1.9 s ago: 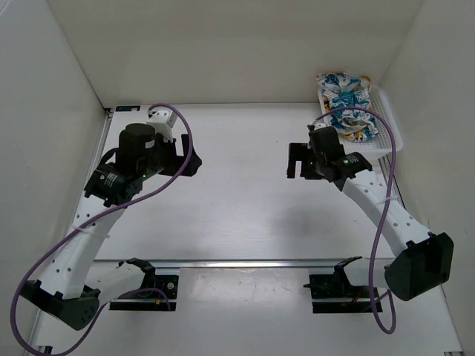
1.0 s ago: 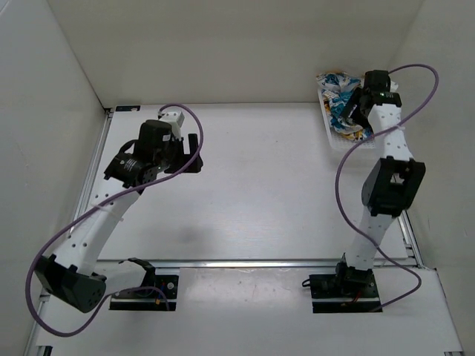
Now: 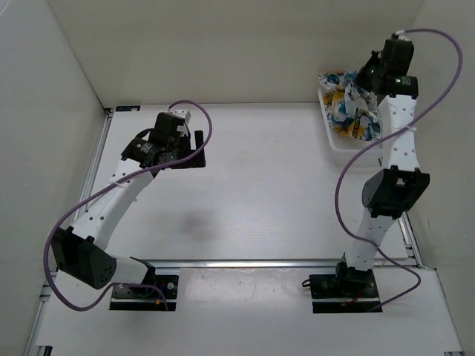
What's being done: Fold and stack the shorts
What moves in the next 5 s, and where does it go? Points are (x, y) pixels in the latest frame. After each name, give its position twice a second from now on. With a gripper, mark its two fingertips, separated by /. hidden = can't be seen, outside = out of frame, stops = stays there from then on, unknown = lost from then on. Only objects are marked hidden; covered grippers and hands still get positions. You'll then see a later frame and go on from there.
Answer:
white, teal and yellow patterned shorts: (351, 106) (296, 158) (272, 180) (272, 180) (267, 170) (240, 116) (220, 124) (231, 157) (230, 157) (235, 158) (251, 168)
robot's left gripper: (179, 163)/(204, 161) (143, 168)/(168, 158) (175, 185)/(198, 179) (195, 216)/(217, 211) (212, 214)/(212, 214) (186, 110)/(186, 110) (200, 164)/(210, 160) (182, 172)/(193, 165) (151, 181)/(163, 169) (150, 182)/(162, 170) (158, 199)/(173, 185)
robot's right gripper: (354, 78)/(354, 78) (249, 128)/(249, 128) (279, 169)/(297, 170) (282, 212)/(299, 219) (286, 220)/(286, 220) (273, 92)/(273, 92) (280, 137)/(280, 137) (299, 162)/(309, 166) (224, 220)/(237, 214) (239, 211)/(239, 211) (281, 217)/(305, 219)

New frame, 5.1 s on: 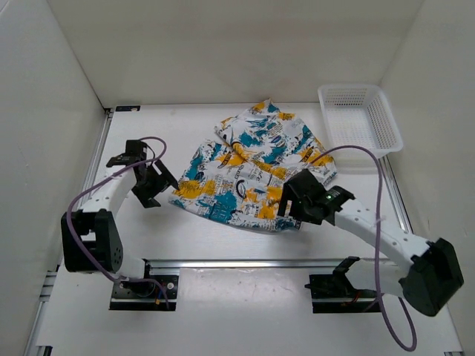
white, teal and yellow patterned shorts: (254, 171) (255, 171) (255, 171) (256, 165) (252, 142) (229, 131) (212, 183) (230, 189) (231, 175) (237, 193) (238, 202)
robot's left gripper: (160, 204)/(178, 189) (182, 199)/(182, 199) (183, 198)/(183, 198) (183, 198)/(183, 198) (172, 134)/(172, 134) (80, 93)/(80, 93) (89, 84)/(89, 84) (169, 108)/(169, 108) (175, 113)/(175, 113) (179, 180)/(179, 180) (172, 224)/(190, 213)
robot's right gripper: (281, 213)/(304, 218) (289, 222)/(299, 236) (291, 221)/(296, 231) (294, 222)/(294, 222) (312, 143)/(312, 143) (336, 121)/(336, 121) (333, 135)/(333, 135) (299, 146)/(299, 146) (297, 137)/(297, 137) (310, 175)/(310, 175) (306, 207)/(324, 215)

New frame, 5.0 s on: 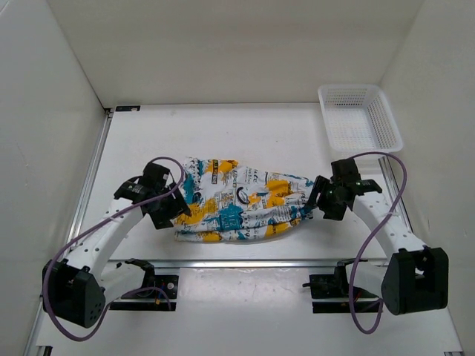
white, teal and yellow patterned shorts: (238, 202) (238, 201) (239, 200) (241, 201) (241, 202) (245, 202) (254, 197) (256, 191) (242, 195) (236, 196) (235, 195)
robot's left gripper: (173, 224)/(190, 214) (175, 228)/(190, 219) (184, 212)/(184, 212) (178, 212)/(178, 212) (177, 203)/(196, 192) (187, 201)/(201, 195) (186, 194)/(187, 193) (206, 198)/(206, 198) (207, 198)/(207, 198) (194, 194)/(199, 191) (205, 162)/(205, 162)
robot's right gripper: (306, 207)/(323, 215) (304, 204)/(316, 211) (308, 192)/(308, 192) (313, 196)/(313, 196) (306, 207)/(325, 219) (301, 209)/(309, 216) (319, 192)/(319, 192) (298, 168)/(298, 168) (236, 177)/(236, 177) (214, 189)/(234, 180) (259, 184)/(259, 184)

